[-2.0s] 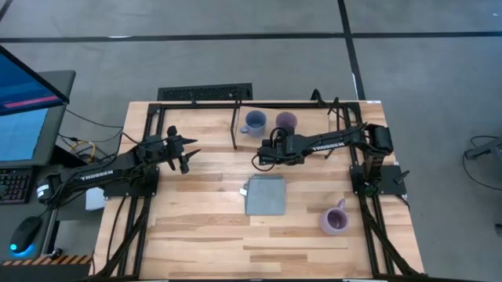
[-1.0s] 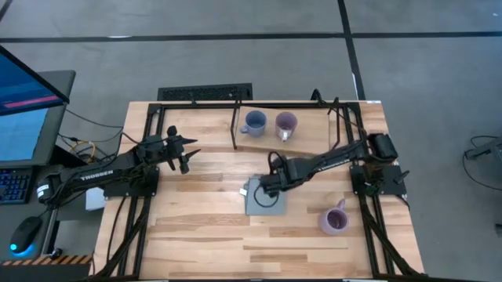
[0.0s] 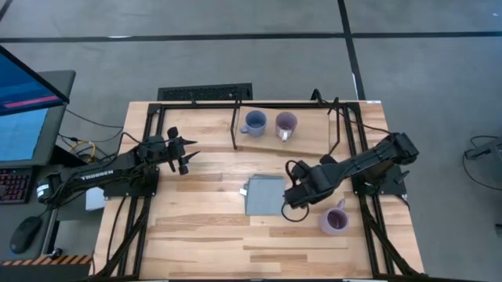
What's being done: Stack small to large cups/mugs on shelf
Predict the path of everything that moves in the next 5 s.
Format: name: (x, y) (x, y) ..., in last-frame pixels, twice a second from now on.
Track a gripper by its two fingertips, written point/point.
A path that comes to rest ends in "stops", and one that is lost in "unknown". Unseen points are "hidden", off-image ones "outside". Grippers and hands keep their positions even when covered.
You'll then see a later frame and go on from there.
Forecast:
tall lavender mug: (335, 220) (335, 220) (335, 220) (335, 220) (335, 220) (330, 220) (322, 219) (309, 208) (303, 203) stops
robot's right gripper: (308, 183)/(314, 176) (317, 199)/(319, 190) (337, 225)/(339, 216) (357, 236)/(360, 227) (357, 225)/(359, 216) (346, 227)/(348, 218) (334, 233)/(335, 224) (315, 227)/(315, 217) (308, 225)/(310, 217) (308, 229)/(310, 221) (323, 218)/(326, 211)

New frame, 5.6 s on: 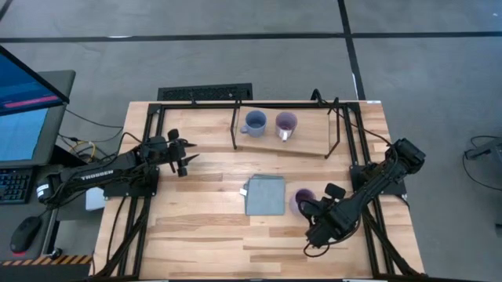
tall lavender mug: (303, 203) (303, 203) (303, 203) (302, 203) (300, 203) (298, 202) (298, 202) (296, 200) (292, 198) (291, 193) (292, 186)
robot's right gripper: (319, 214)/(322, 207) (318, 212)/(321, 205) (329, 214)/(332, 207) (320, 214)/(324, 207) (319, 210)/(323, 204) (321, 207)/(325, 200) (314, 206)/(317, 199) (308, 209)/(310, 204) (302, 207)/(304, 204) (300, 205)/(303, 202) (297, 198)/(299, 196)

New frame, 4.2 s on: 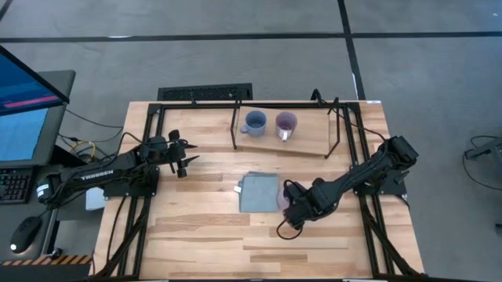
tall lavender mug: (290, 197) (291, 191) (292, 184) (297, 175) (304, 164) (308, 153) (311, 142) (312, 133) (313, 129) stops
robot's right gripper: (301, 206)/(303, 203) (299, 202)/(301, 199) (298, 193)/(300, 191) (304, 187)/(307, 185) (308, 175)/(312, 174) (308, 162)/(312, 162) (310, 152)/(314, 151) (312, 141)/(315, 141) (312, 136)/(316, 135) stops

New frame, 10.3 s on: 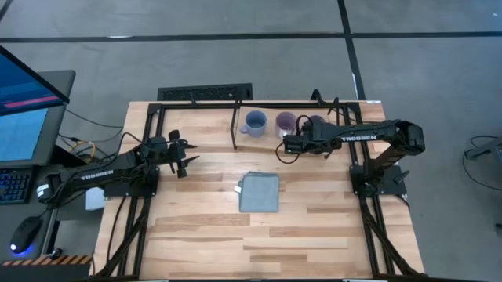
robot's left gripper: (198, 147)/(200, 156) (198, 147)/(200, 156) (198, 147)/(200, 156) (198, 147)/(200, 156) (198, 147)/(200, 156) (198, 147)/(200, 156) (198, 147)/(200, 156) (200, 143)/(202, 151) (200, 136)/(203, 144) (199, 131)/(202, 139) (197, 128)/(201, 136)
robot's right gripper: (308, 143)/(316, 142) (307, 145)/(315, 144) (308, 148)/(315, 145) (308, 148)/(316, 146) (309, 149)/(317, 147) (309, 159)/(316, 156) (301, 164)/(307, 158) (294, 154)/(298, 146) (306, 145)/(311, 136) (321, 141)/(326, 132) (321, 152)/(324, 144)

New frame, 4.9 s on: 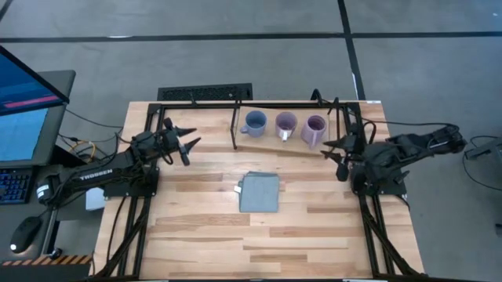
robot's left gripper: (198, 129)/(202, 137) (196, 127)/(201, 135) (198, 129)/(201, 137) (198, 129)/(202, 137) (198, 130)/(202, 138) (198, 130)/(202, 138) (197, 129)/(201, 136) (190, 118)/(195, 125) (183, 113)/(188, 119) (178, 113)/(183, 119) (172, 113)/(177, 120)
robot's right gripper: (321, 152)/(323, 143) (316, 165)/(317, 157) (304, 165)/(304, 157) (295, 156)/(298, 148) (303, 155)/(307, 147) (313, 148)/(315, 139) (319, 138)/(322, 130) stops

